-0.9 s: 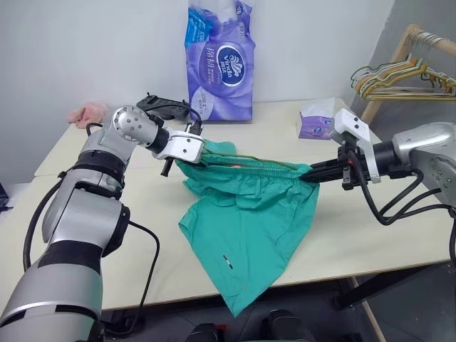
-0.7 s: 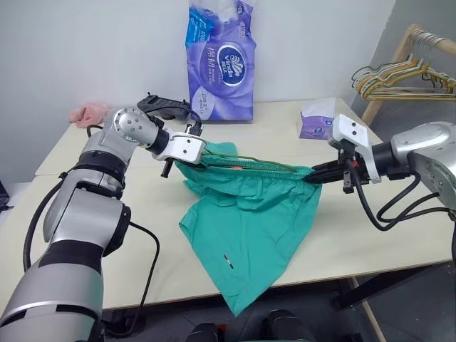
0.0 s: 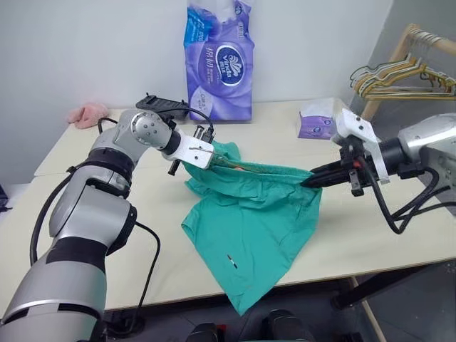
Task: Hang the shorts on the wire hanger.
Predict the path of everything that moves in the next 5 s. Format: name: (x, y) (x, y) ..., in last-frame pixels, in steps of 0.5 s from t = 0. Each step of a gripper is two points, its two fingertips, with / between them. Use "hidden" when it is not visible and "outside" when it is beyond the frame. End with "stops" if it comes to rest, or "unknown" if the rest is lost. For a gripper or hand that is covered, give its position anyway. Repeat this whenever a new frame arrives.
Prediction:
green shorts: (251, 217) (253, 216) (255, 214) (259, 207) (261, 207) (259, 207) (259, 206) (258, 205) (273, 200) (309, 190) (345, 181)
green wire hanger: (242, 165) (239, 161) (240, 157) (243, 153) (244, 152) (244, 154) (242, 153) (244, 152) (269, 147) (330, 138) (390, 130)
left gripper: (214, 157)/(213, 161) (222, 157)/(220, 160) (222, 152)/(222, 155) (223, 150)/(222, 153) (226, 149)/(225, 152) (226, 150)/(225, 153) (222, 149)/(221, 153) (222, 144)/(223, 156) (228, 143)/(231, 169) (241, 159)/(248, 186) (254, 175)/(264, 203)
right gripper: (301, 182)/(300, 185) (281, 164)/(280, 167) (277, 172)/(276, 175) (297, 145)/(288, 175) (284, 152)/(273, 183) (286, 152)/(278, 180) (282, 155)/(280, 168) (281, 156)/(280, 161) (303, 157)/(302, 162) (356, 161)/(354, 165) (409, 165)/(407, 169)

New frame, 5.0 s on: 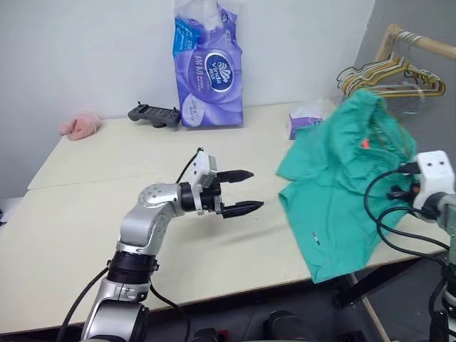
green shorts: (345, 181) (421, 221) (449, 230) (450, 227) (449, 232) (450, 234) (452, 233) (451, 244) (451, 286) (440, 298) (444, 314)
left gripper: (254, 175)/(264, 203) (292, 169)/(300, 203) (331, 150)/(348, 185) (346, 138)/(371, 169) (346, 133)/(371, 163) (346, 130)/(371, 160) (346, 129)/(371, 160) (346, 129)/(371, 159) (344, 129)/(369, 159) (341, 129)/(366, 159) (255, 150)/(288, 164)

